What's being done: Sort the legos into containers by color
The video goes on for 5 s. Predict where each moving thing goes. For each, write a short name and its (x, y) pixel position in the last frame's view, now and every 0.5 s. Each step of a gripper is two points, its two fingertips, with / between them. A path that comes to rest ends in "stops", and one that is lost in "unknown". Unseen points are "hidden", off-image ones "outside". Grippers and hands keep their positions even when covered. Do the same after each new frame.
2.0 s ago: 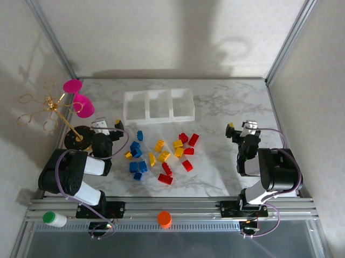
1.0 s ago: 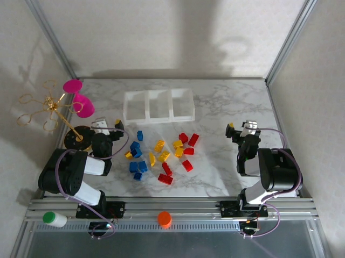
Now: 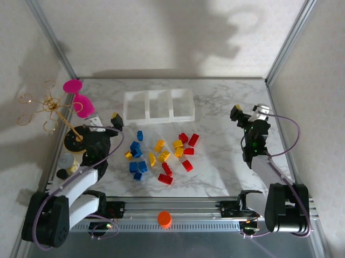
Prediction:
blue lego brick: (140, 135) (140, 135) hidden hidden hidden hidden hidden hidden hidden (141, 111) (141, 111)
robot's left gripper: (96, 119)/(115, 113) (112, 124)/(127, 116) (131, 132)/(148, 128) (134, 133)/(148, 131) (138, 132)/(147, 131) (140, 132)/(144, 132) (138, 128)/(142, 127) (129, 104)/(132, 103) (132, 103)/(138, 102) (128, 103)/(138, 100) (131, 136)/(143, 133)
robot's right gripper: (238, 106)/(256, 111) (225, 112)/(240, 119) (196, 127)/(212, 128) (179, 140)/(195, 134) (175, 145)/(191, 137) (176, 143)/(193, 135) (174, 137)/(192, 130) (168, 128)/(186, 123) (166, 124)/(183, 120) (169, 126)/(187, 123) (170, 141)/(186, 138)

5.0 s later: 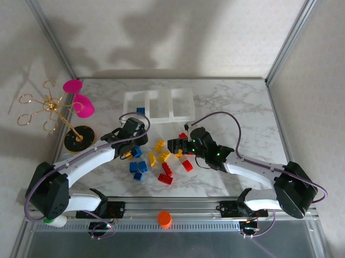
robot's left gripper: (130, 137)/(143, 135) (131, 153)/(144, 149) (132, 154)/(144, 151) (142, 147)/(154, 145) (138, 149)/(151, 147) (140, 151)/(149, 149) (141, 149)/(147, 148) (135, 118)/(141, 116) (132, 101)/(138, 99) (134, 98)/(143, 95) (134, 110)/(145, 107)
robot's right gripper: (170, 142)/(186, 139) (171, 148)/(187, 146) (172, 147)/(188, 146) (174, 145)/(190, 145) (174, 147)/(189, 146) (174, 146)/(189, 146) (175, 146)/(190, 146) (176, 137)/(191, 139) (176, 128)/(189, 131) (175, 126)/(189, 128) (172, 136)/(187, 136)

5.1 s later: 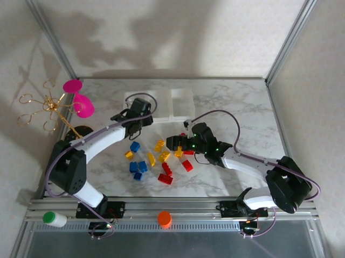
blue lego brick: (135, 146) (135, 146) hidden hidden (139, 155) (139, 155) hidden hidden hidden hidden (136, 124)
robot's left gripper: (135, 119)/(147, 116) (130, 139)/(143, 136) (129, 143)/(143, 141) (131, 145)/(141, 144) (133, 145)/(140, 144) (132, 147)/(142, 145) (136, 151)/(146, 150) (136, 152)/(147, 150) (137, 152)/(145, 151) (138, 151)/(144, 150) (134, 129)/(140, 128)
robot's right gripper: (168, 141)/(182, 140) (164, 151)/(178, 150) (164, 149)/(178, 149) (164, 149)/(179, 149) (165, 148)/(179, 148) (165, 148)/(180, 148) (165, 148)/(180, 148) (166, 148)/(180, 148) (166, 148)/(180, 148) (166, 149)/(180, 148) (163, 141)/(178, 141)

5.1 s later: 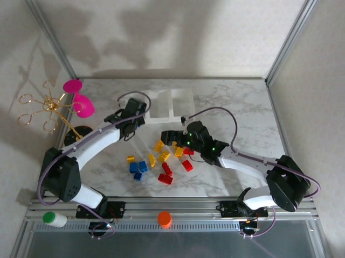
blue lego brick: (136, 124) hidden hidden hidden hidden hidden (132, 110) (132, 110) (132, 110) (132, 110) hidden
robot's left gripper: (130, 118)/(136, 116) (131, 96)/(136, 94) (129, 97)/(138, 95) (132, 119)/(143, 117) (140, 150)/(151, 148) (138, 163)/(147, 161) (140, 163)/(150, 161) (140, 164)/(149, 163) (142, 165)/(149, 165) (140, 161)/(145, 161) (130, 123)/(135, 122)
robot's right gripper: (163, 134)/(178, 134) (174, 121)/(190, 124) (177, 121)/(193, 123) (174, 133)/(188, 133) (175, 154)/(189, 153) (177, 155)/(191, 156) (176, 155)/(191, 155) (177, 154)/(191, 155) (177, 154)/(191, 154) (177, 153)/(191, 154) (170, 141)/(185, 142)

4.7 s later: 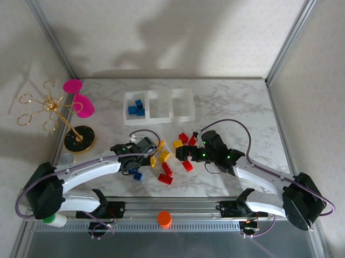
blue lego brick: (132, 168) (132, 168) (132, 168) (132, 168) (132, 168) hidden hidden hidden hidden hidden (135, 114)
robot's left gripper: (138, 156)/(144, 156) (131, 117)/(136, 115) (132, 97)/(136, 95) (130, 99)/(139, 96) (133, 127)/(143, 124) (127, 158)/(137, 155) (127, 168)/(137, 166) (130, 166)/(136, 165) (133, 147)/(139, 145) (130, 115)/(135, 113) (133, 108)/(138, 107)
robot's right gripper: (176, 153)/(190, 153) (170, 138)/(184, 139) (173, 135)/(187, 137) (172, 132)/(187, 133) (171, 141)/(186, 140) (167, 161)/(181, 158) (167, 160)/(182, 157) (168, 160)/(182, 157) (164, 149)/(179, 148) (170, 135)/(184, 137) (175, 130)/(189, 133)

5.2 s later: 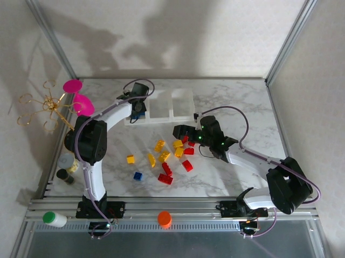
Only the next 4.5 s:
robot's left gripper: (129, 110)/(138, 107) (130, 118)/(140, 115) (132, 152)/(143, 150) (132, 169)/(144, 167) (137, 174)/(145, 174) (138, 167)/(144, 167) (133, 123)/(139, 121) (134, 108)/(139, 106) (133, 104)/(142, 101) (132, 110)/(142, 106)
robot's right gripper: (174, 130)/(188, 133) (173, 133)/(186, 134) (166, 155)/(179, 151) (164, 157)/(177, 153) (165, 156)/(178, 152) (166, 153)/(180, 149) (176, 134)/(191, 133) (177, 130)/(191, 130) (176, 130)/(189, 130) (170, 137)/(184, 134)

